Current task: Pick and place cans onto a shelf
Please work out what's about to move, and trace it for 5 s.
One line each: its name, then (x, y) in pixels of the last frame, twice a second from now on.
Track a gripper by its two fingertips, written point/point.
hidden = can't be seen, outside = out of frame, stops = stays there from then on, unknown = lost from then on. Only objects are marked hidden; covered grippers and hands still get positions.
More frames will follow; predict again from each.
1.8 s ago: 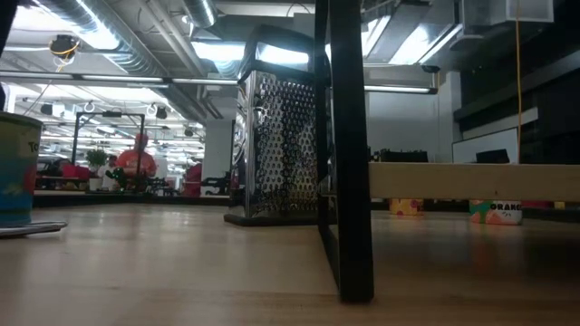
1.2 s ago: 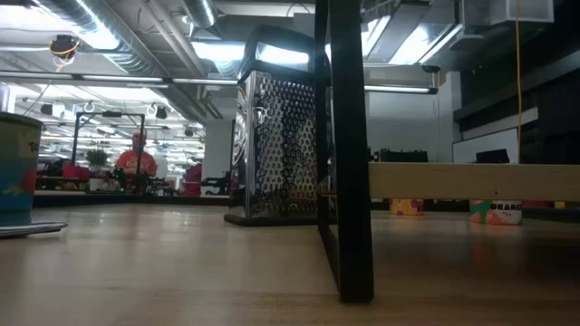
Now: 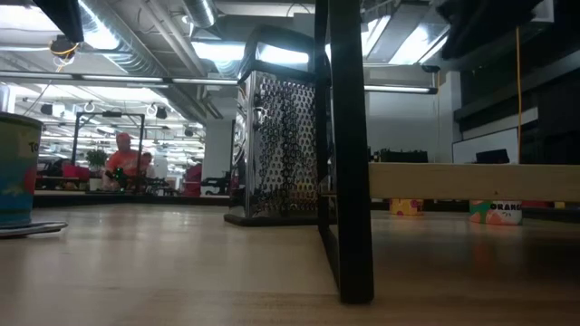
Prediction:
left gripper: (75, 43)/(82, 41) (77, 41)/(85, 39) (82, 39)/(91, 37) (83, 39)/(91, 37) stops
right gripper: (443, 57)/(449, 59) (389, 102)/(394, 105) (373, 123)/(378, 118) (353, 155)/(359, 150) (330, 175)/(339, 171) (317, 185)/(329, 181) (312, 188)/(326, 184) (309, 189)/(325, 185) stops

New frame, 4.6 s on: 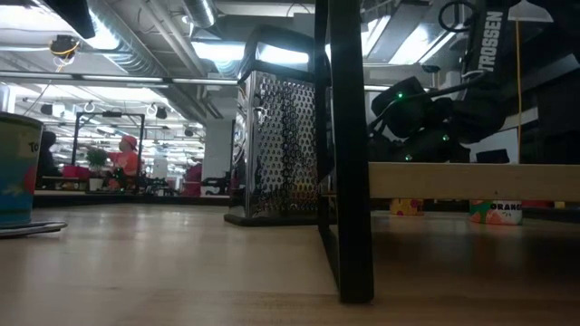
right gripper: (306, 189)/(324, 186) (305, 188)/(323, 185) (307, 188)/(324, 184) (308, 188)/(326, 184) (310, 187)/(328, 183) (314, 185)/(331, 180) (311, 184)/(328, 180) (308, 183)/(326, 179) (305, 182)/(324, 178) (297, 184)/(316, 180) (288, 185)/(308, 183)

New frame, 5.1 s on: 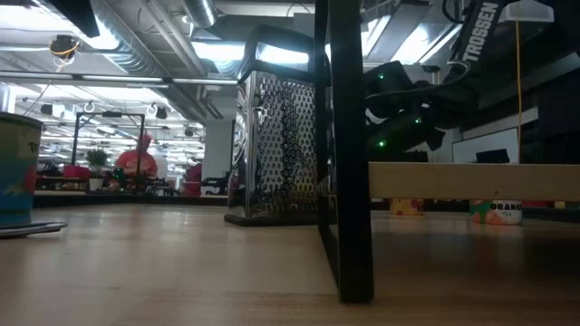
left gripper: (92, 38)/(100, 35) (132, 84)/(140, 81) (172, 129)/(179, 126) (209, 171)/(215, 167) (225, 193)/(234, 189) (227, 196)/(243, 193) (226, 196)/(254, 192) (225, 200)/(256, 194) (225, 201)/(256, 196) (226, 201)/(257, 196) (232, 202)/(260, 196)
right gripper: (286, 186)/(306, 183) (288, 186)/(307, 184) (289, 187)/(308, 184) (290, 187)/(309, 184) (289, 182)/(308, 179) (282, 166)/(303, 162) (267, 151)/(289, 150) (263, 153)/(286, 151) (265, 145)/(287, 144) (271, 139)/(293, 137) (277, 150)/(300, 150)

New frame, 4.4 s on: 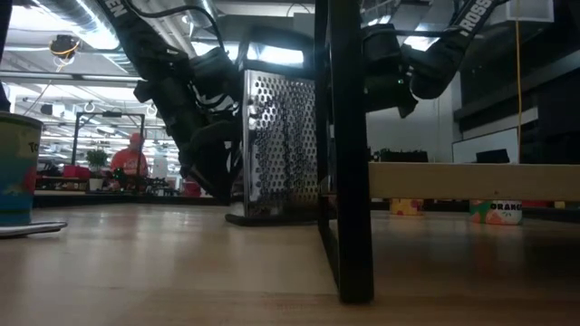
left gripper: (225, 201)/(256, 196) (231, 202)/(259, 196) (240, 199)/(265, 192) (253, 191)/(276, 184) (251, 193)/(274, 185) (245, 197)/(269, 190) (239, 201)/(264, 194) (245, 193)/(272, 185) (251, 185)/(280, 176) (250, 184)/(280, 175) (245, 186)/(275, 178)
right gripper: (269, 137)/(292, 135) (276, 148)/(299, 147) (283, 159)/(305, 159) (290, 168)/(312, 170) (293, 169)/(315, 171) (294, 168)/(316, 170) (295, 167)/(317, 169) (299, 150)/(323, 155) (304, 133)/(329, 140) (304, 122)/(332, 130) (301, 113)/(334, 123)

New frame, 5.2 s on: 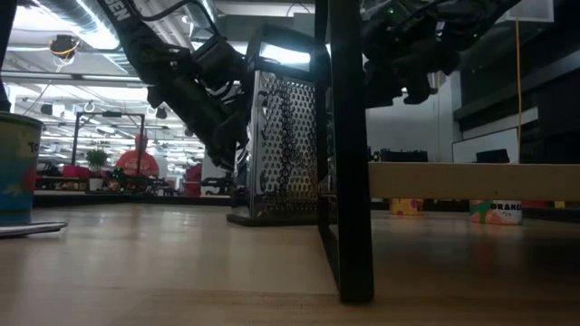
green can: hidden hidden hidden hidden hidden hidden hidden (490, 43) (509, 58) (539, 82) (570, 107)
right gripper: (300, 110)/(334, 120) (299, 129)/(335, 139) (297, 147)/(336, 157) (298, 151)/(336, 161) (299, 151)/(336, 161) (323, 130)/(361, 139) (382, 79)/(425, 84) (442, 28)/(488, 30) outside outside outside

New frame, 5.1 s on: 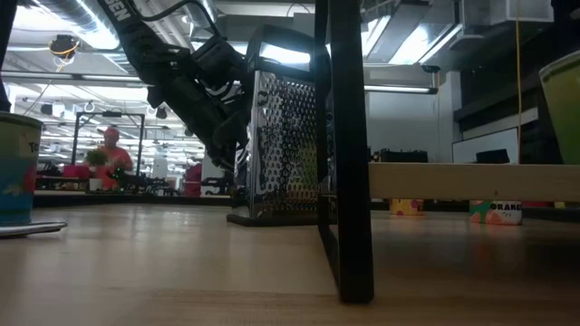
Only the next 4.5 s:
left gripper: (243, 187)/(273, 179) (243, 187)/(273, 179) (243, 187)/(273, 179) (243, 187)/(273, 179) (243, 187)/(273, 179) (243, 187)/(273, 179) (243, 187)/(273, 179) (248, 183)/(277, 174) (258, 152)/(285, 143) (266, 108)/(290, 97)

